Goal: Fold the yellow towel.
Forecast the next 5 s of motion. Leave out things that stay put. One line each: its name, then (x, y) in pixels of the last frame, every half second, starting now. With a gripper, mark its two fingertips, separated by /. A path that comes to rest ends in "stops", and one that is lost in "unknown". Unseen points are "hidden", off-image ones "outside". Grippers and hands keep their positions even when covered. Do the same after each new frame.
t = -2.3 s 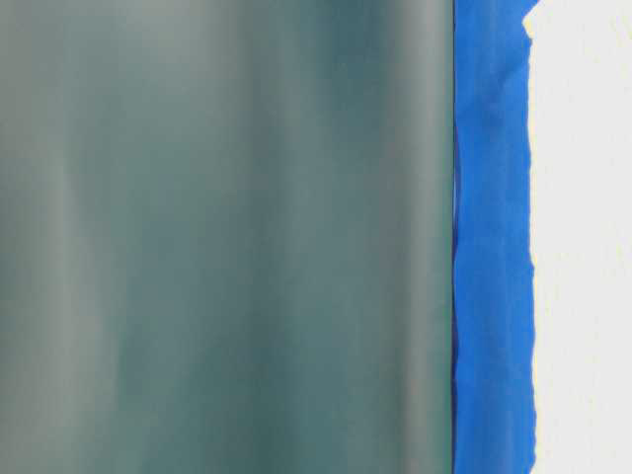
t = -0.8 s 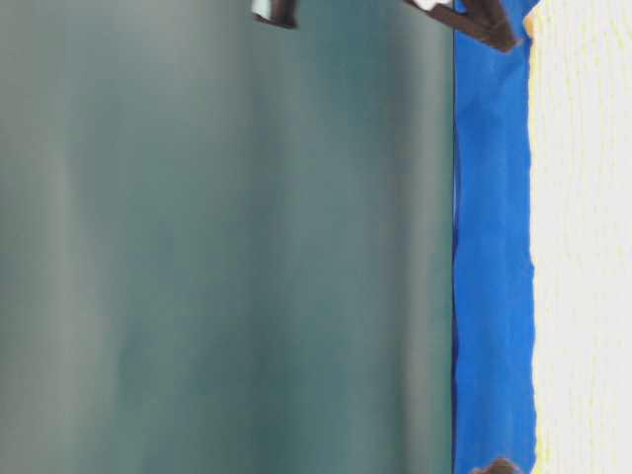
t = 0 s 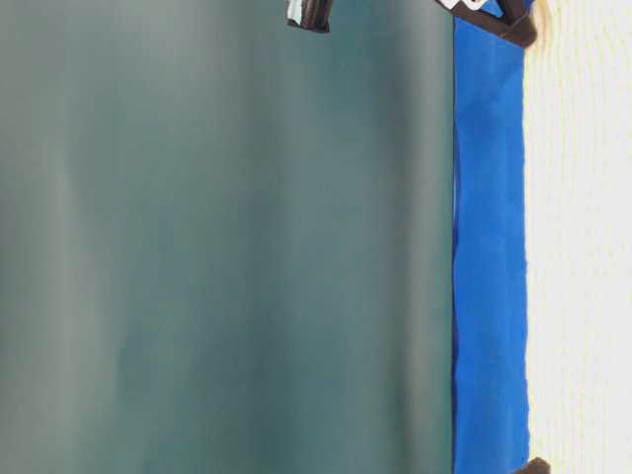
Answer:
yellow checked towel: (579, 236) (564, 236) (559, 237) (550, 240) (575, 245) (593, 235) (610, 225) (620, 219) stops
right gripper: (533, 40)/(529, 44) (499, 38)/(494, 43) (485, 34)/(480, 39) (490, 2)/(485, 5) outside outside outside outside outside outside outside
left gripper: (548, 464)/(540, 459) (514, 467)/(505, 462) (498, 466)/(489, 461) outside outside outside outside outside outside outside outside

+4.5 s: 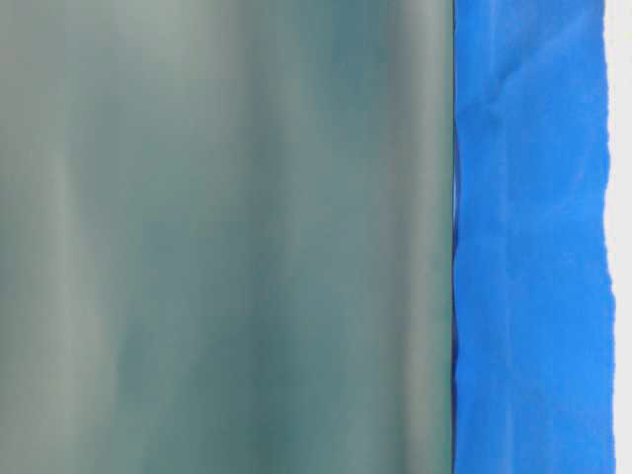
yellow checked towel: (620, 219) (619, 223) (604, 228) (563, 234) (518, 238) (519, 244) (513, 261) (508, 148) (506, 55) (517, 43) (532, 45)
right gripper: outside outside outside outside outside (400, 27)/(395, 30) (388, 97)/(382, 103) (393, 113)/(388, 118) (399, 122)/(394, 127) (408, 105)/(403, 110) (411, 131)/(406, 136)
left gripper: outside outside outside outside outside outside (444, 368)/(427, 357) (431, 163)/(413, 159) (420, 0)/(402, 0) (420, 0)/(400, 0) (543, 0)/(518, 0)

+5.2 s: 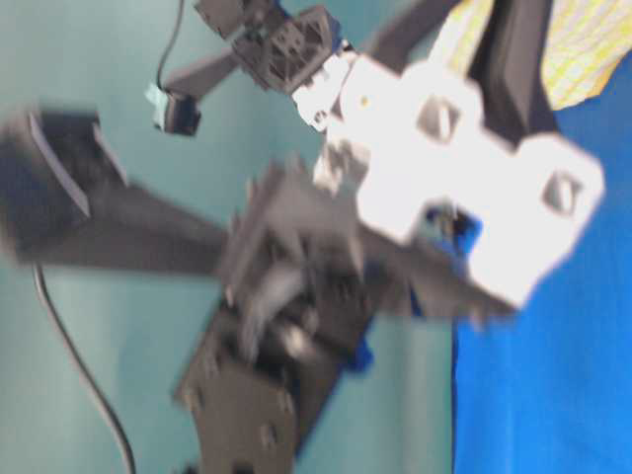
yellow checked towel: (538, 47) (548, 172) (552, 187) (567, 225) (567, 233) (567, 233) (567, 233) (567, 233) (567, 233) (564, 233) (556, 234)
right gripper: (412, 150)/(407, 155) (411, 211)/(405, 218) (419, 226)/(413, 232) (415, 242)/(408, 247) (348, 191)/(342, 196) (315, 100)/(308, 106) (332, 106)/(325, 112) (419, 147)/(412, 153) (494, 165)/(488, 172) (517, 164)/(511, 172) (500, 163)/(494, 170)
left gripper: (543, 0)/(518, 0) (624, 147)/(604, 135) (630, 165)/(617, 155) (622, 224)/(572, 205) (457, 340)/(426, 301) (386, 343)/(366, 323) (378, 334)/(360, 320) (414, 298)/(404, 292) (498, 287)/(489, 282) (517, 286)/(510, 279) (503, 290)/(495, 283)

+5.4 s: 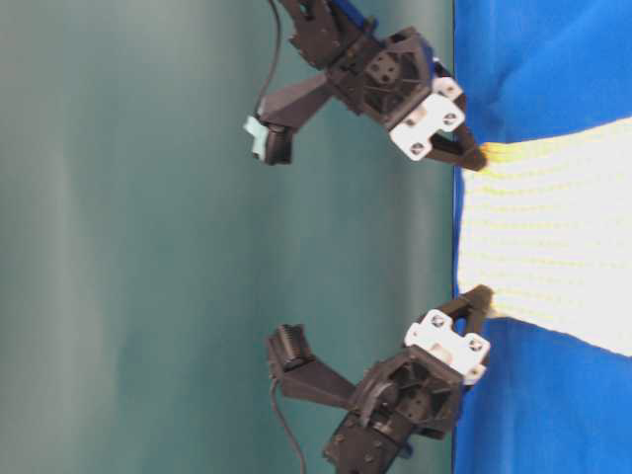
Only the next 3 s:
yellow checked towel: (550, 235) (537, 235) (547, 231) (586, 229) (609, 234) stops
right gripper: (486, 162)/(480, 169) (463, 160)/(457, 167) (487, 142)/(480, 151) (576, 114)/(571, 124) (630, 100)/(630, 113) (630, 94)/(622, 111) (630, 84)/(602, 109)
left gripper: (492, 292)/(484, 286) (471, 300)/(461, 294) (512, 326)/(497, 316) (606, 368)/(594, 355) (630, 396)/(630, 384) (630, 420)/(624, 398) (630, 452)/(606, 412)

